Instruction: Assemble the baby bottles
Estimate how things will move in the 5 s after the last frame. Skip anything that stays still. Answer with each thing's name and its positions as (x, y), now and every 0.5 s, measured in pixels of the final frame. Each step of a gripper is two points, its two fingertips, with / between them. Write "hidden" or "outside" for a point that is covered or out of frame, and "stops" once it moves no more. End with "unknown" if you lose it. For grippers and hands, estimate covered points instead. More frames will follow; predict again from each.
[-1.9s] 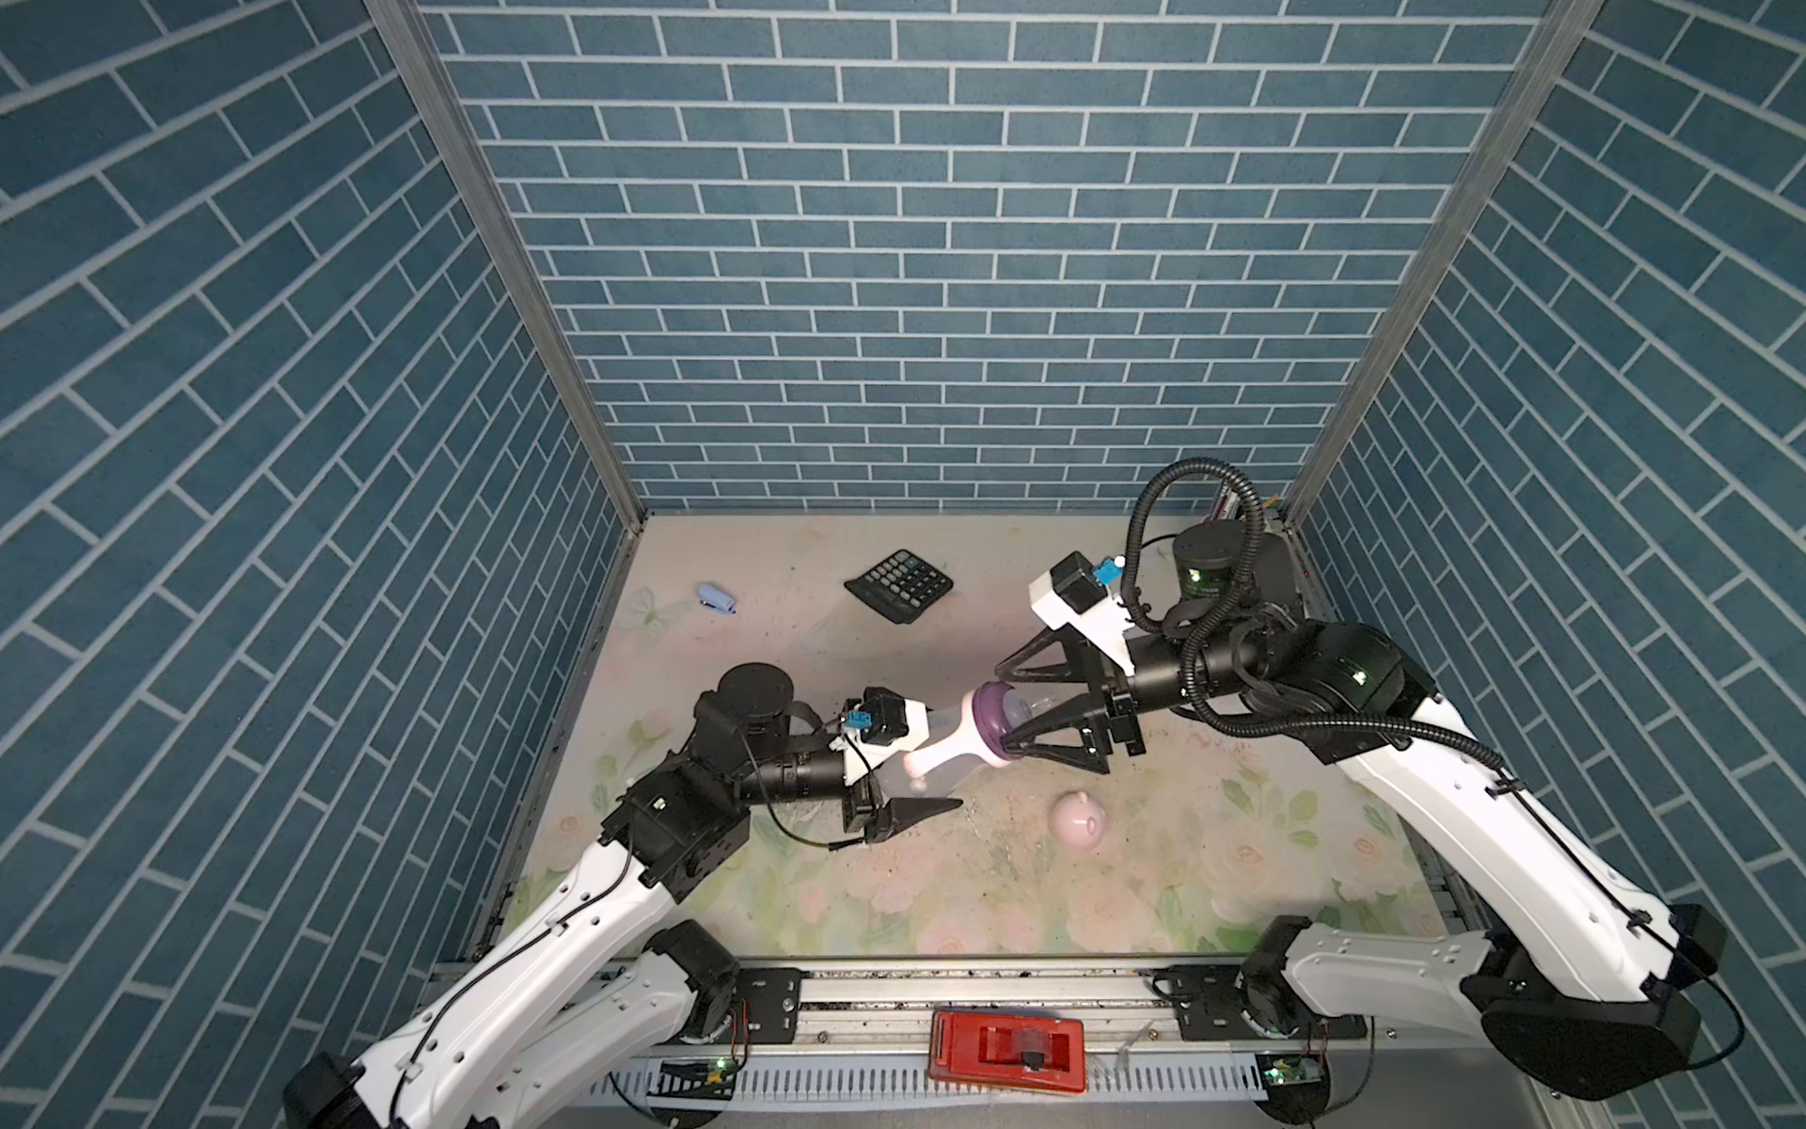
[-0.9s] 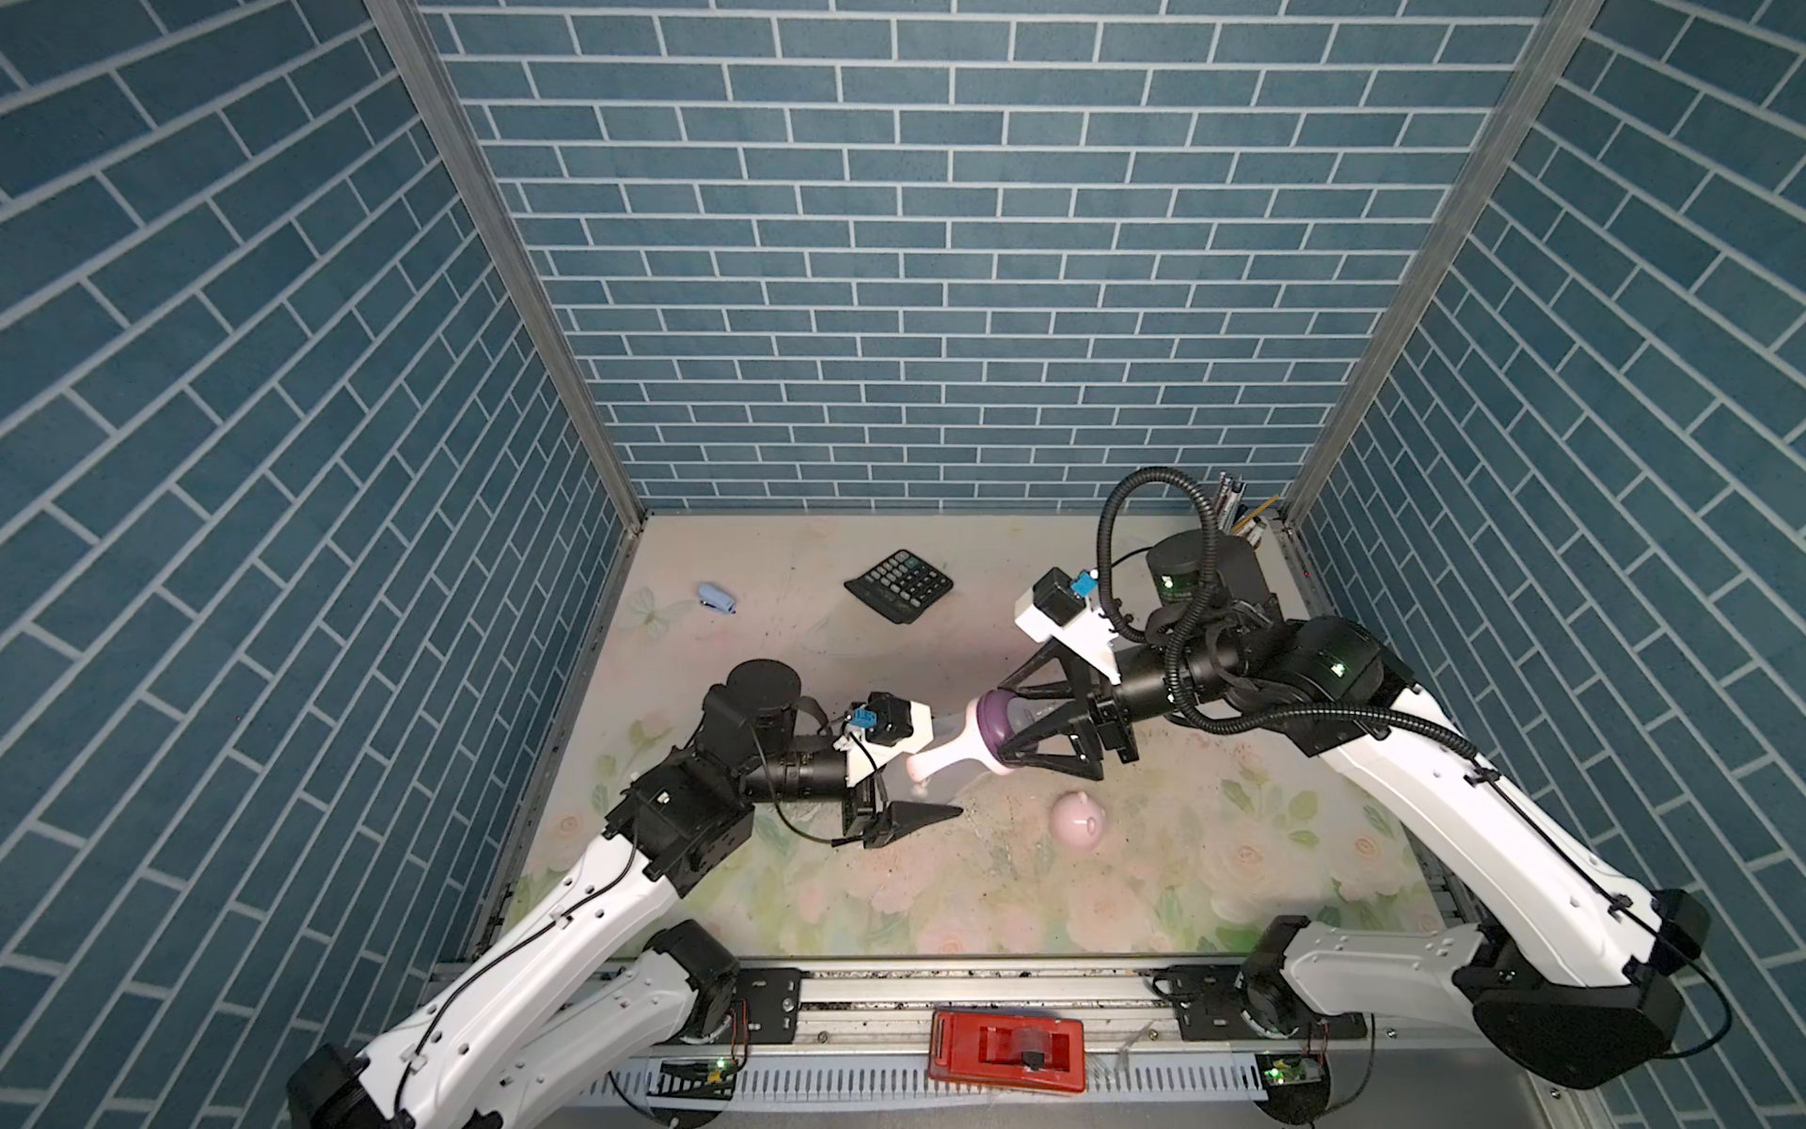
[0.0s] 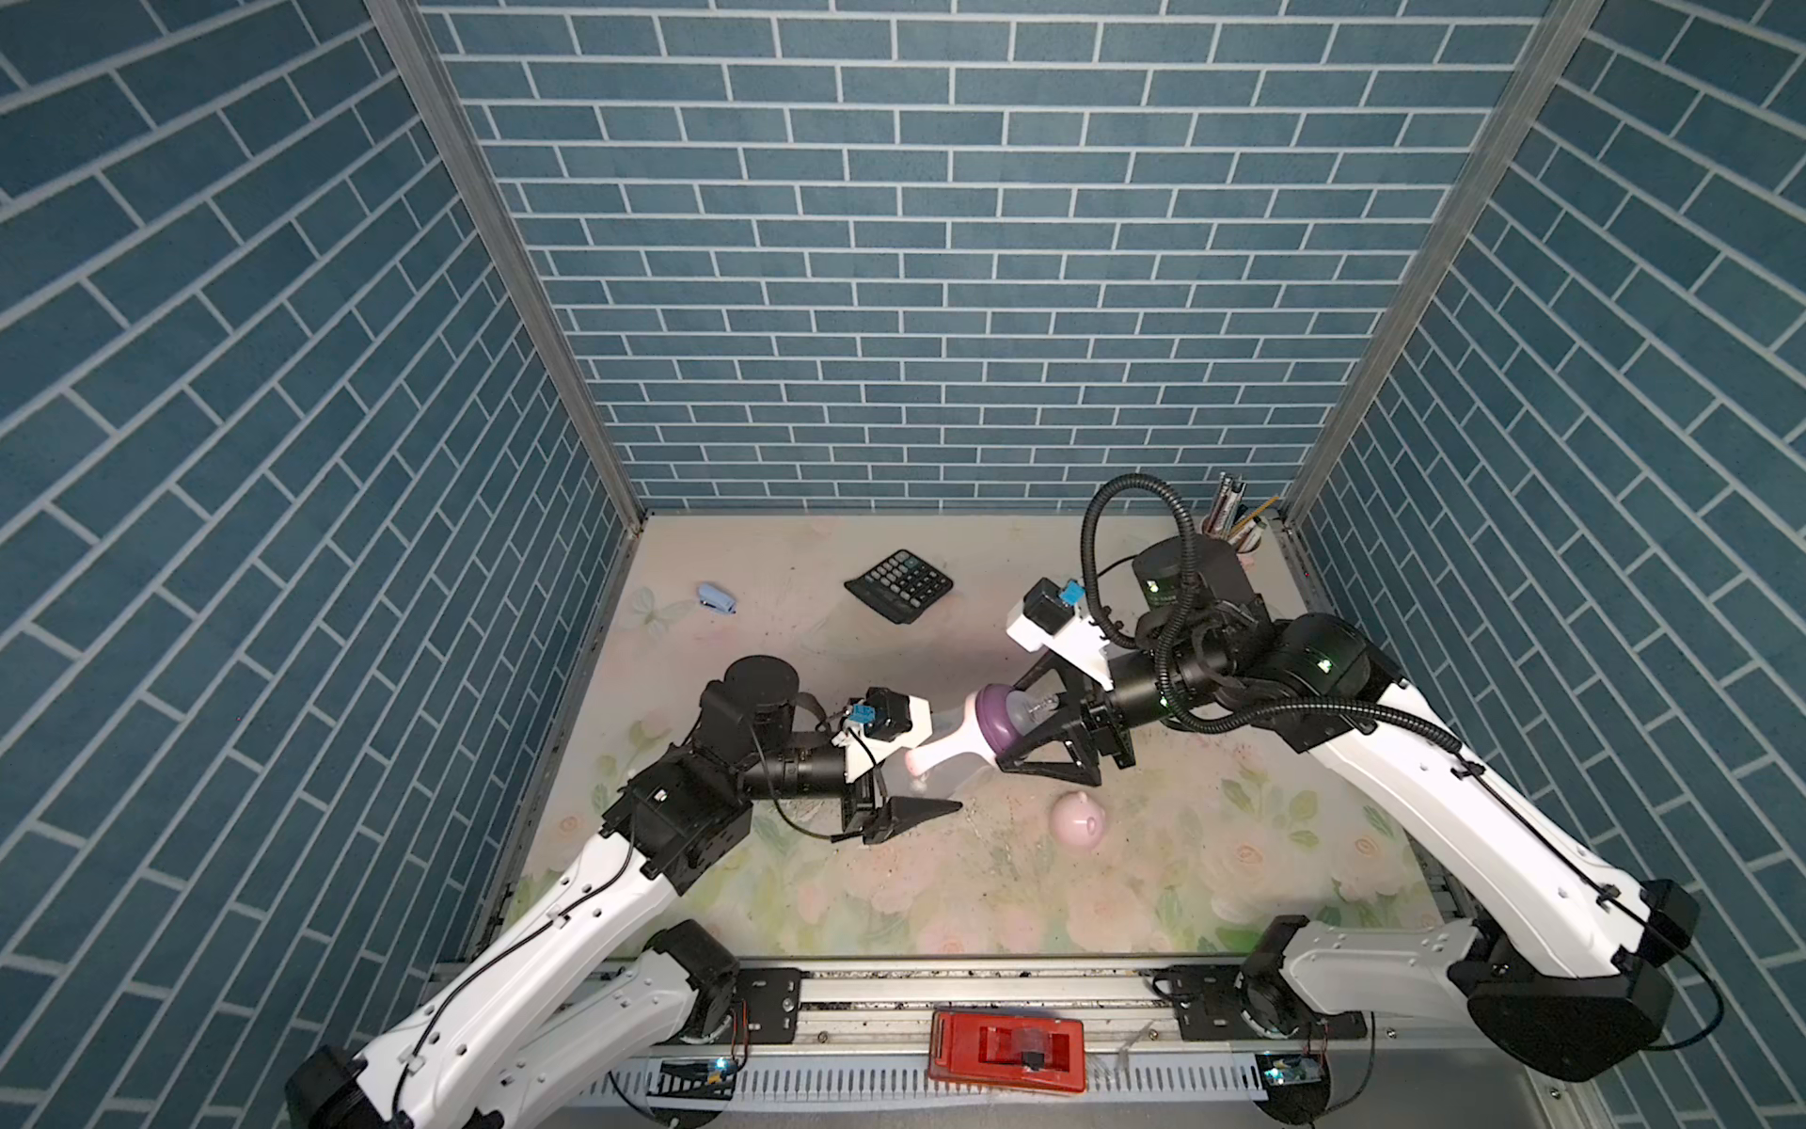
baby bottle with purple collar and pink handles: (971, 739) (968, 734) (949, 719) (928, 698) (913, 678) (943, 705) (971, 720) (978, 718) (976, 711) (987, 698) (1021, 680)
robot's left gripper: (948, 724)/(959, 802) (947, 722)/(958, 800) (928, 711)/(948, 785) (912, 692)/(941, 762) (877, 665)/(918, 725) (924, 697)/(951, 767) (970, 716)/(979, 787) (983, 726)/(980, 799) (986, 720)/(983, 792) (974, 695)/(984, 780) (904, 677)/(952, 737)
robot's right gripper: (1000, 764)/(1002, 709) (995, 753)/(999, 705) (975, 735)/(982, 691) (954, 704)/(966, 669) (933, 670)/(952, 657) (982, 711)/(1006, 653) (1001, 757)/(998, 668) (995, 753)/(987, 687) (981, 740)/(970, 679) (979, 729)/(975, 670) (1017, 701)/(1040, 649)

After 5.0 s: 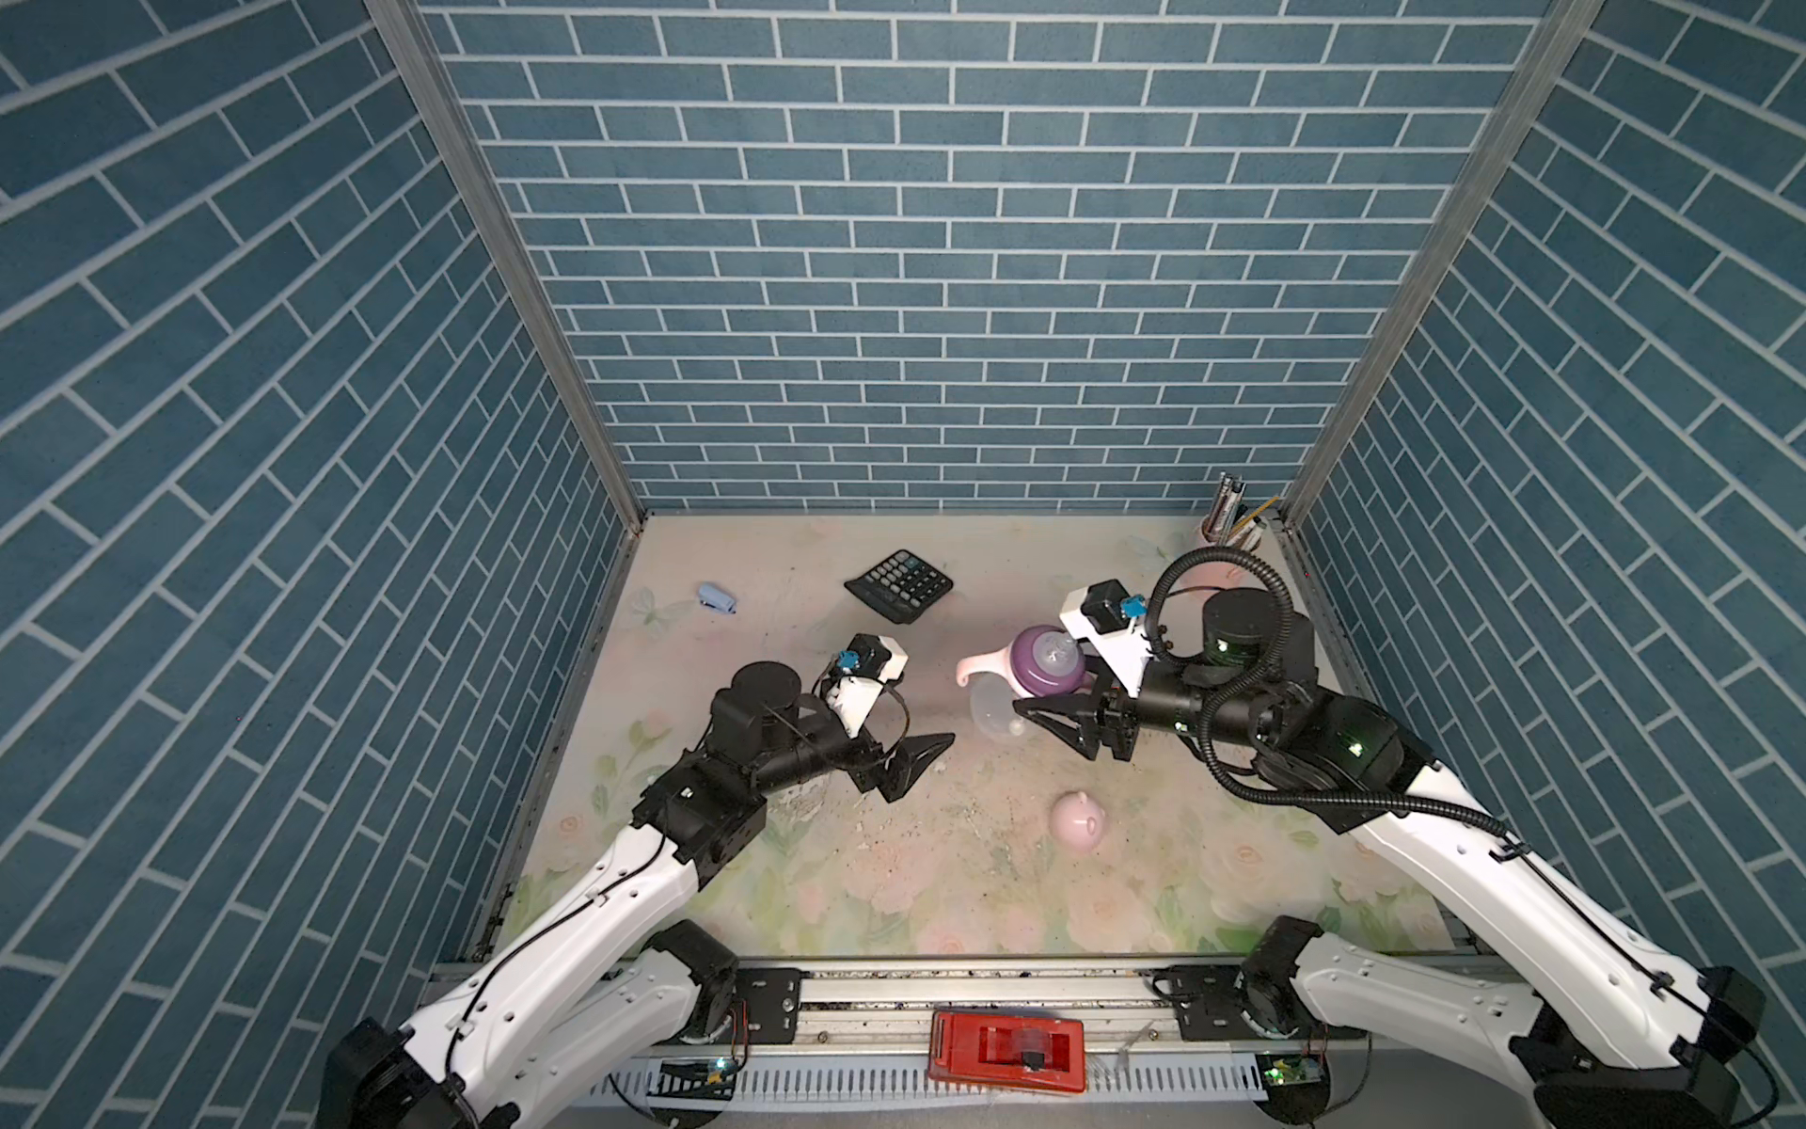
robot's left gripper: (904, 677)/(952, 737) (823, 674)/(892, 715) (805, 676)/(877, 712) stops
robot's right gripper: (1017, 701)/(1040, 649) (1003, 686)/(1040, 652) (983, 677)/(1021, 649) (983, 692)/(1020, 667) (983, 695)/(1020, 672) (977, 706)/(1029, 673) (1015, 702)/(1073, 669) (1065, 780)/(1123, 762) (1061, 822)/(1116, 810) (1054, 826)/(1103, 816) (1068, 814)/(1112, 804)

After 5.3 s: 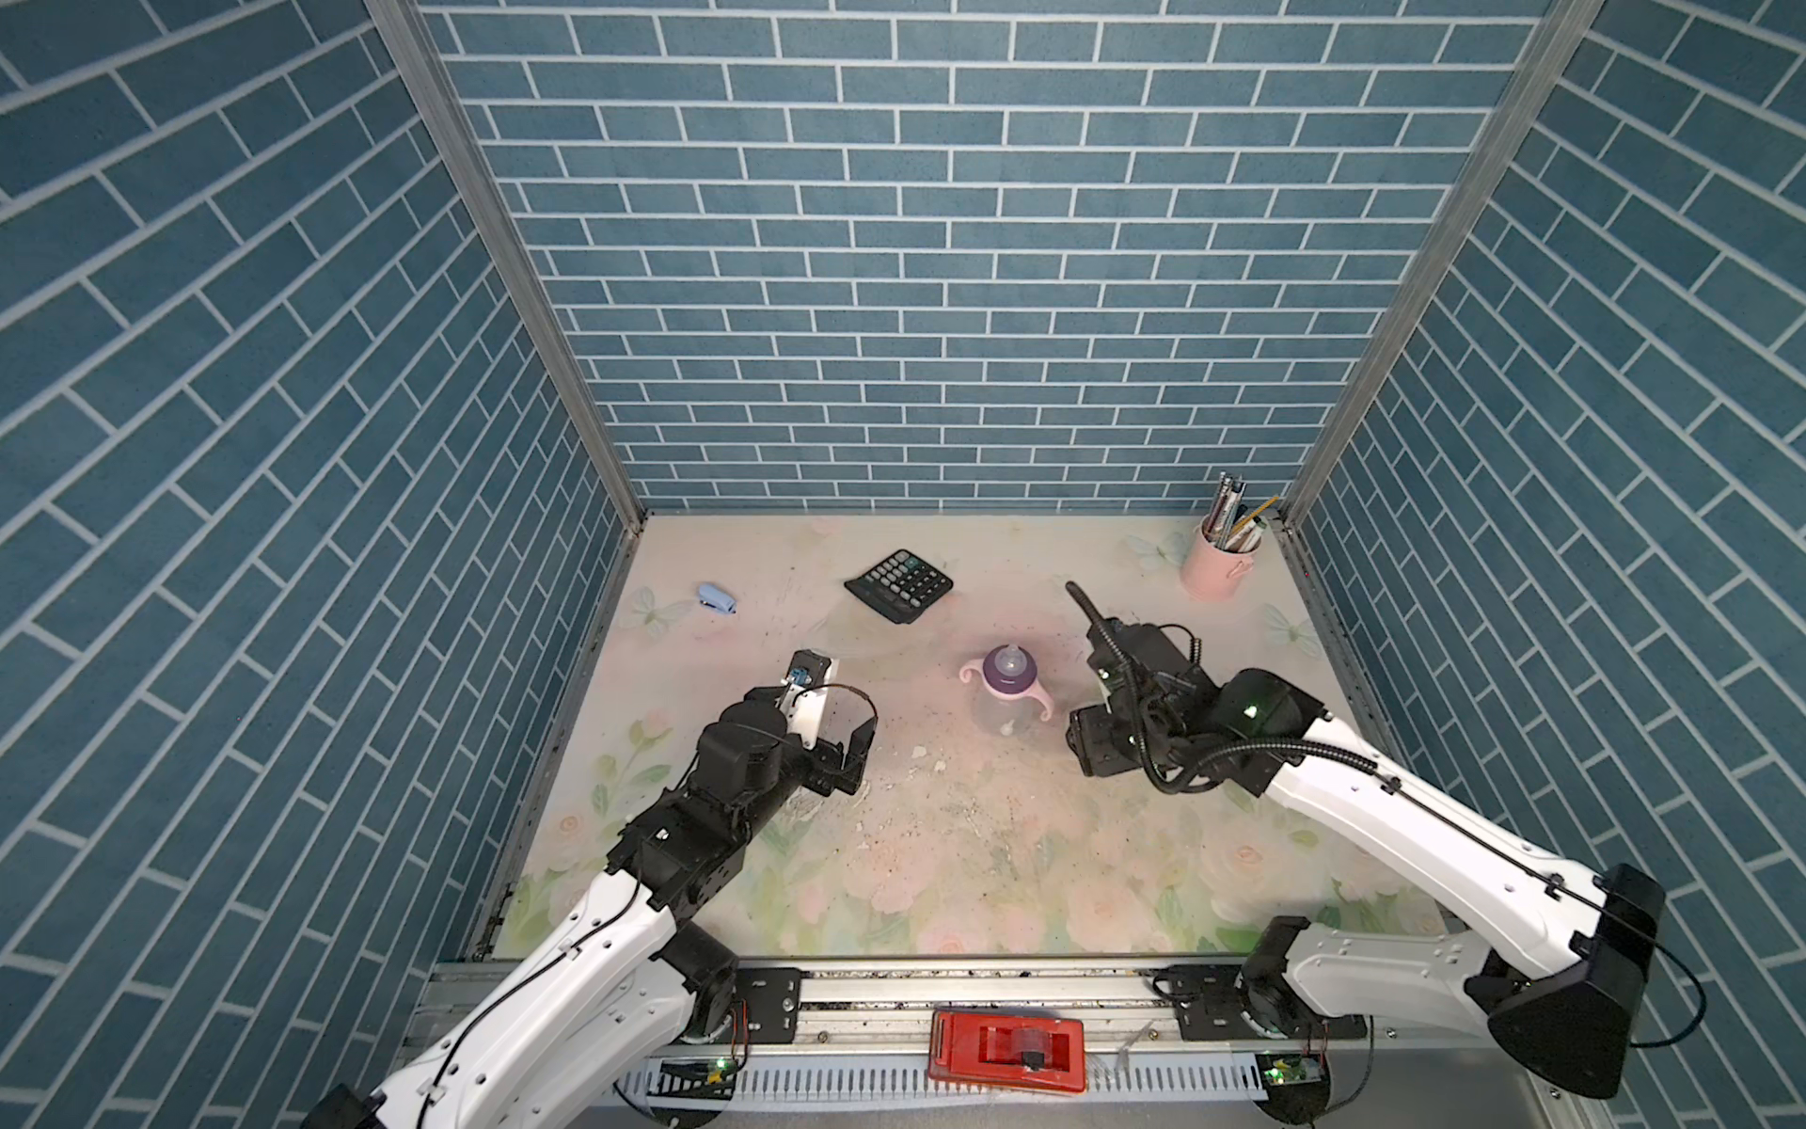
robot's left gripper: (802, 689)/(874, 721) (801, 690)/(873, 721) (799, 691)/(871, 721) (799, 692)/(871, 721) (799, 692)/(871, 721) (800, 693)/(871, 722) (806, 693)/(876, 723) (837, 659)/(906, 684) (887, 613)/(950, 633) (901, 613)/(962, 633) (909, 613)/(969, 631)
robot's right gripper: (1071, 739)/(1117, 727) (1014, 648)/(1055, 630) (996, 651)/(1033, 632) (995, 658)/(1033, 638) (993, 662)/(1030, 643) (990, 665)/(1032, 644) (989, 671)/(1038, 644) (1020, 642)/(1054, 624) (1006, 630)/(1026, 622) (1015, 646)/(1028, 641) (1020, 658)/(1032, 653)

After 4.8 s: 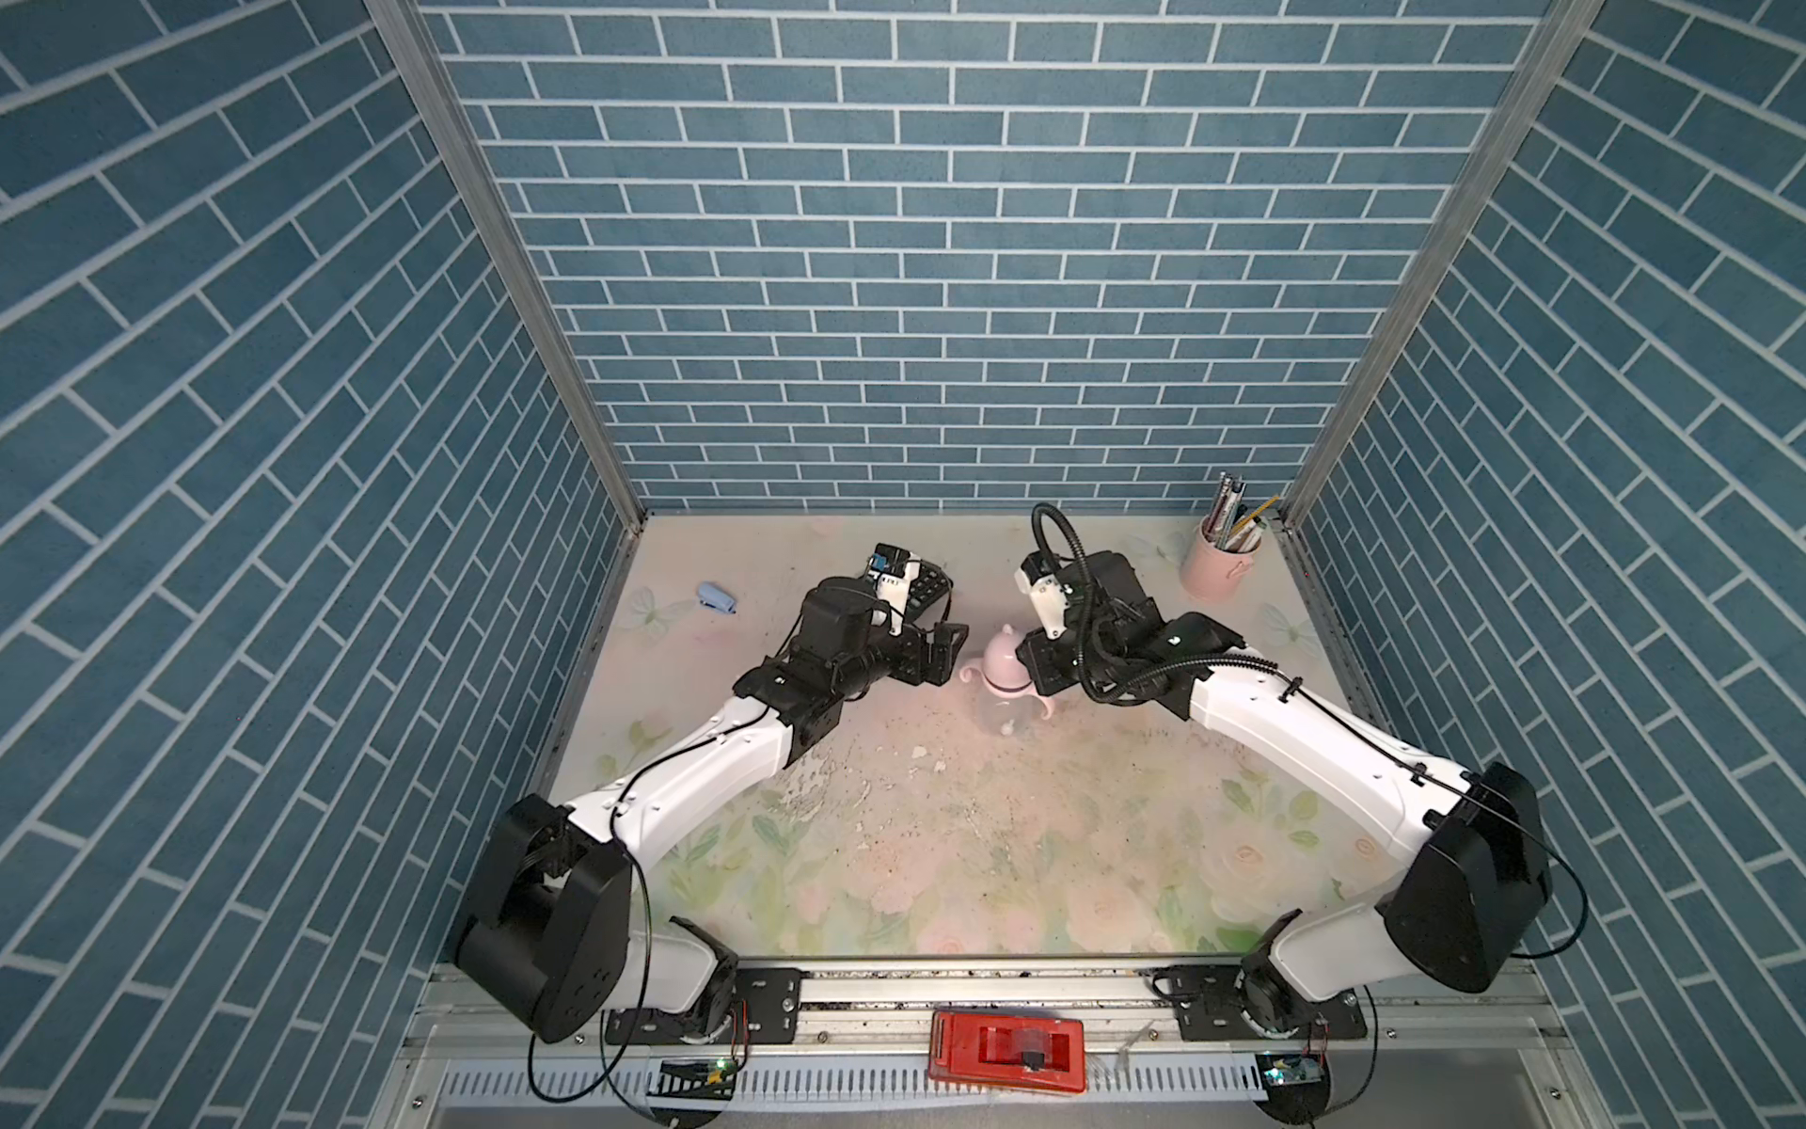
robot's left gripper: (904, 611)/(965, 629) (921, 614)/(979, 632) (945, 617)/(1001, 635) (955, 625)/(1007, 642) (961, 625)/(1011, 640) (965, 628)/(1012, 641) (969, 631)/(1013, 642) (967, 634)/(1013, 644) (964, 628)/(1014, 645) (935, 621)/(988, 638) (784, 638)/(858, 649)
robot's right gripper: (1018, 653)/(1030, 648) (1020, 648)/(1040, 641) (1017, 626)/(1031, 623) (1012, 633)/(1025, 630) (1011, 634)/(1021, 633) (1013, 637)/(1023, 636) (1015, 638)/(1024, 638) (1014, 639)/(1024, 639) (1022, 634)/(1033, 632) (1027, 606)/(1042, 604) (1133, 604)/(1165, 602)

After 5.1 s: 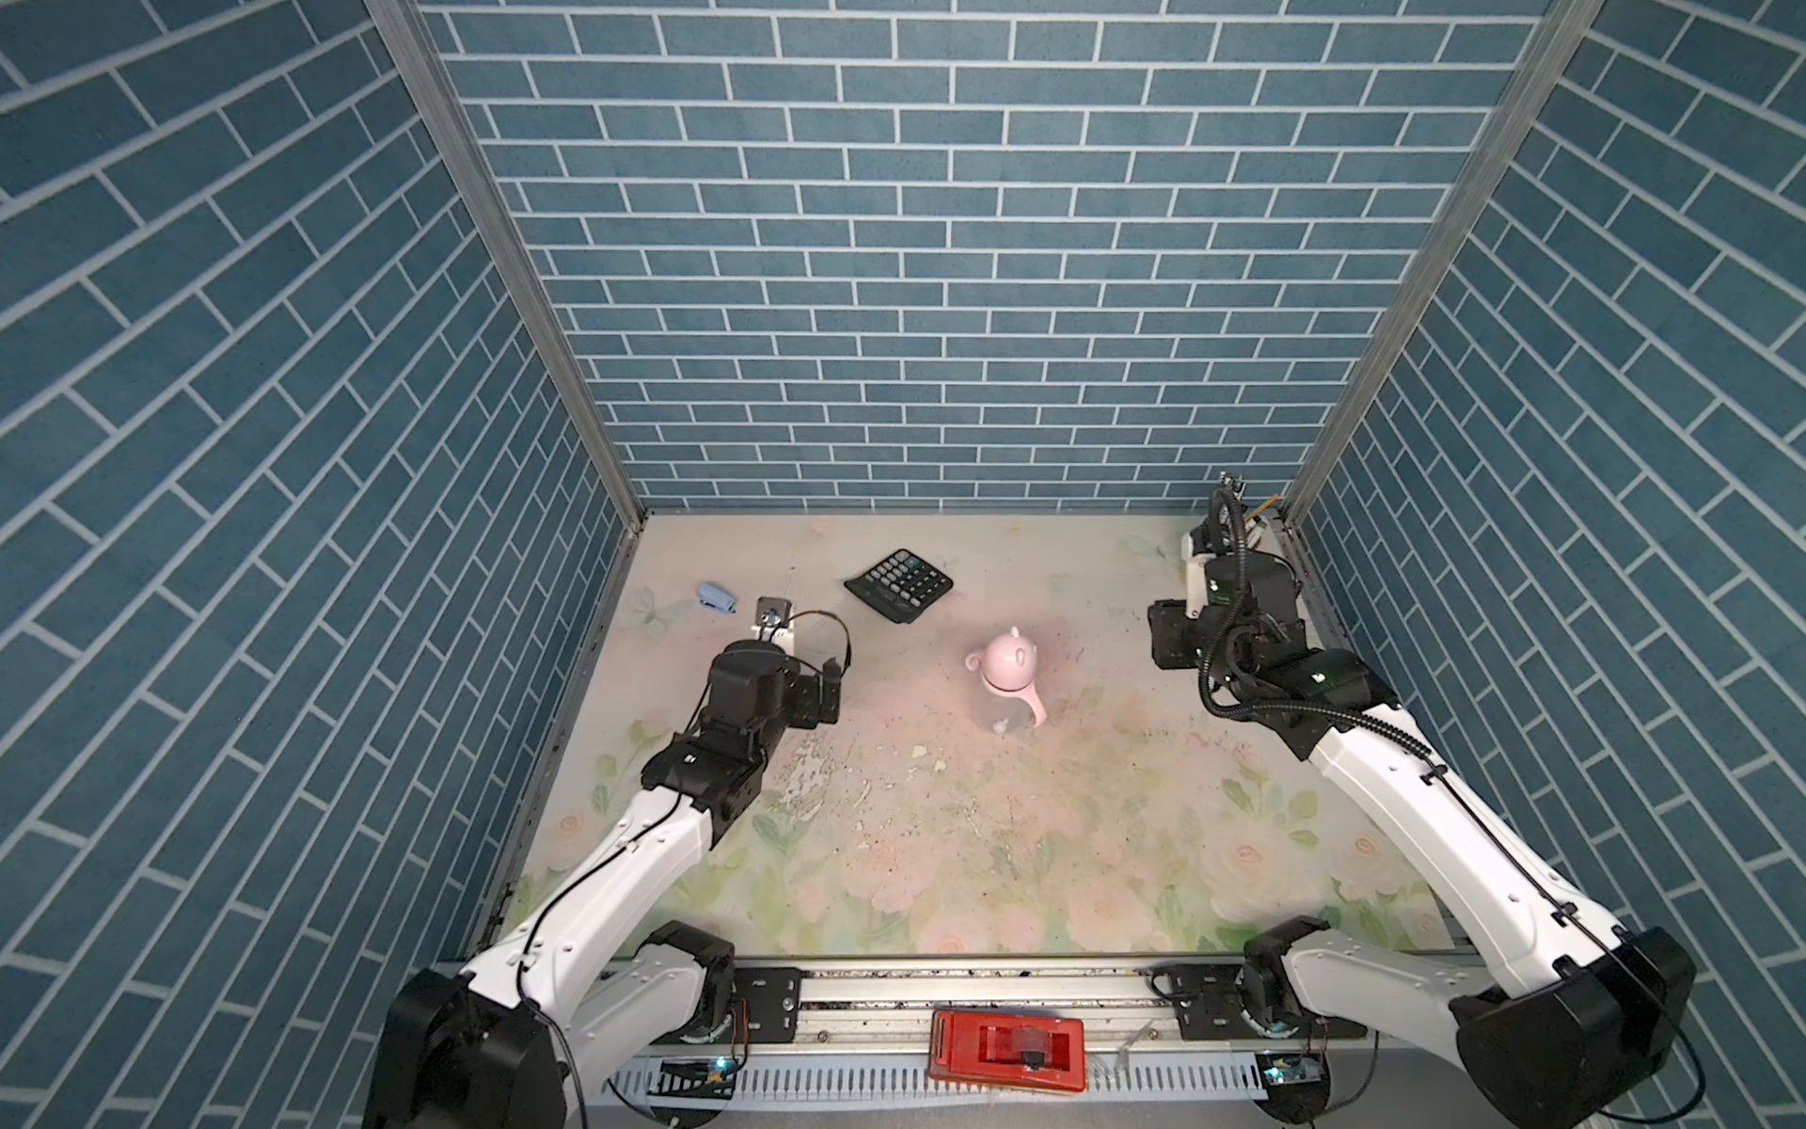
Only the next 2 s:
robot's left gripper: (756, 655)/(831, 663) (692, 687)/(765, 686) (700, 670)/(771, 668) stops
robot's right gripper: (1148, 612)/(1189, 611) (1214, 678)/(1286, 693) (1213, 672)/(1282, 687) (1203, 662)/(1271, 673) (1202, 662)/(1271, 673)

